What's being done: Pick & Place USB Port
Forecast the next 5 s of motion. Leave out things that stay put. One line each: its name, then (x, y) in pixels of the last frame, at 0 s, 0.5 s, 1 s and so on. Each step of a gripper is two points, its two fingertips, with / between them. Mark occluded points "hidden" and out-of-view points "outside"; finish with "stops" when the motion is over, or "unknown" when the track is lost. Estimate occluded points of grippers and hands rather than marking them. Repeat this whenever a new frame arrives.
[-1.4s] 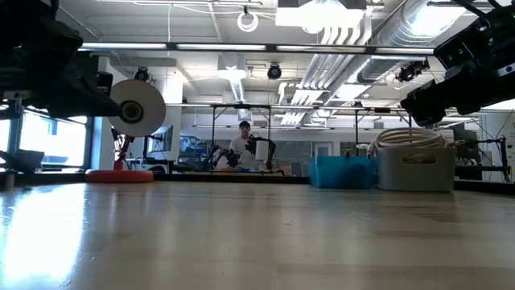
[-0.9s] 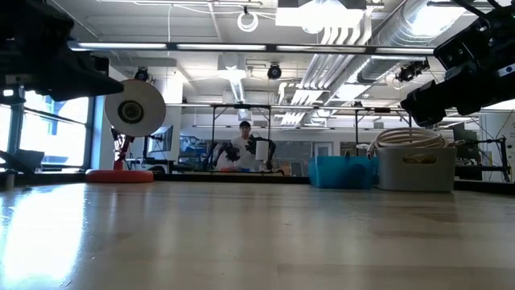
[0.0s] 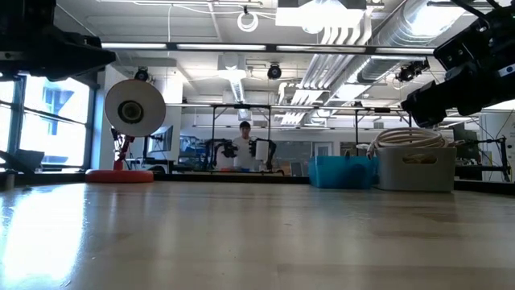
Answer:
robot's left gripper: (110, 58)/(110, 58) (105, 59)/(105, 59) (97, 57)/(97, 57) (103, 59)/(102, 59) (105, 60)/(105, 60) (105, 60)/(105, 60) (92, 54)/(91, 54) (94, 54)/(94, 54) (99, 57)/(99, 57) stops
robot's right gripper: (414, 101)/(403, 107) (415, 83)/(402, 90) (407, 94)/(398, 100) (410, 80)/(400, 85) (412, 78)/(403, 84) (408, 80)/(400, 86) (406, 82)/(399, 91) (401, 96)/(399, 98) (399, 106)/(399, 106) (399, 108)/(399, 109) (400, 98)/(399, 99)

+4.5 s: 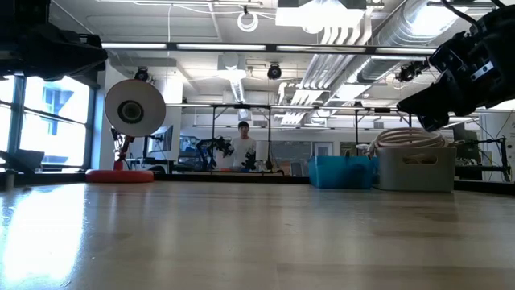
robot's right gripper: (399, 108)/(399, 109) (400, 98)/(399, 99) (404, 71)/(403, 72) stops

